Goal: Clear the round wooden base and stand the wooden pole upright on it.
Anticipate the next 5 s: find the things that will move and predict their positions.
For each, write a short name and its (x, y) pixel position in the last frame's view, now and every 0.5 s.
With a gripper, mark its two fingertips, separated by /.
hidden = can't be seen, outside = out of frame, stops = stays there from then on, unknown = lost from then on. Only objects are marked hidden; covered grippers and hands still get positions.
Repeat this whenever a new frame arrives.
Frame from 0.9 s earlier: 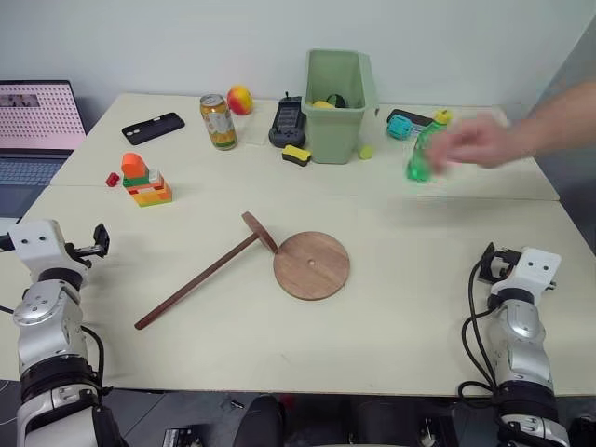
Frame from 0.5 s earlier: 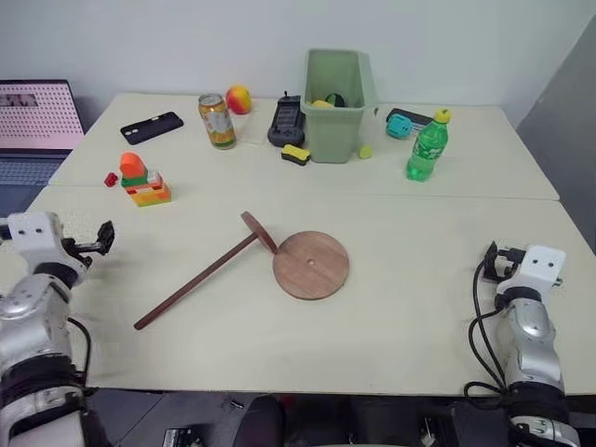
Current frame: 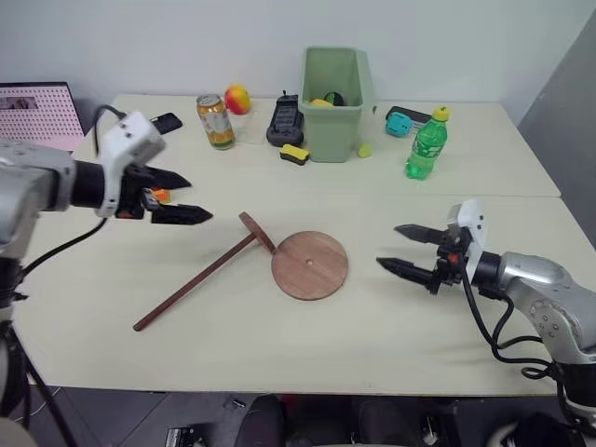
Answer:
wooden pole with disc top: (219, 263) (219, 263) (219, 263) (224, 251) (249, 195) (275, 139) (301, 140) (316, 160) (316, 163) (312, 163) (307, 169)
left gripper: (213, 216)/(192, 184) (235, 255)/(227, 226) (242, 266)/(235, 240) (249, 249)/(243, 237) (273, 193)/(267, 183) (297, 137)/(290, 130) (318, 138)/(312, 133) (334, 160)/(328, 155) (334, 165)/(328, 160) (330, 166)/(324, 160) (325, 172)/(320, 167)
right gripper: (376, 259)/(393, 228) (330, 300)/(342, 258) (322, 303)/(338, 262) (326, 300)/(343, 260) (341, 289)/(358, 250) (355, 278)/(374, 240) (364, 283)/(387, 248) (363, 296)/(388, 263) stops

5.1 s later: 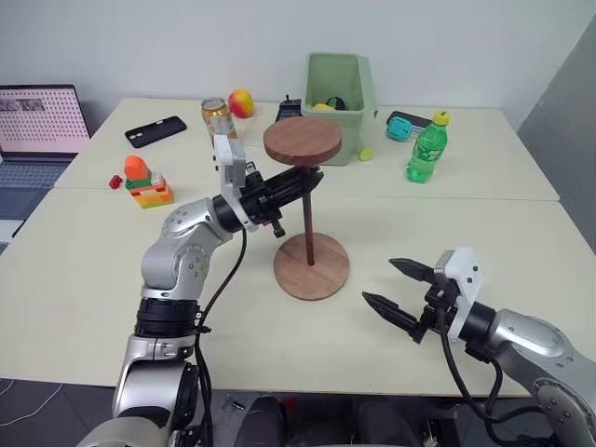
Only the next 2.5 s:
wooden pole with disc top: (305, 170) (302, 178) (307, 177) (299, 178) (291, 180) (301, 186)
left gripper: (324, 174)/(319, 169) (320, 183)/(315, 177) (325, 180)/(319, 174) (318, 205)/(311, 198) (312, 230)/(303, 221) (304, 257)/(297, 241)

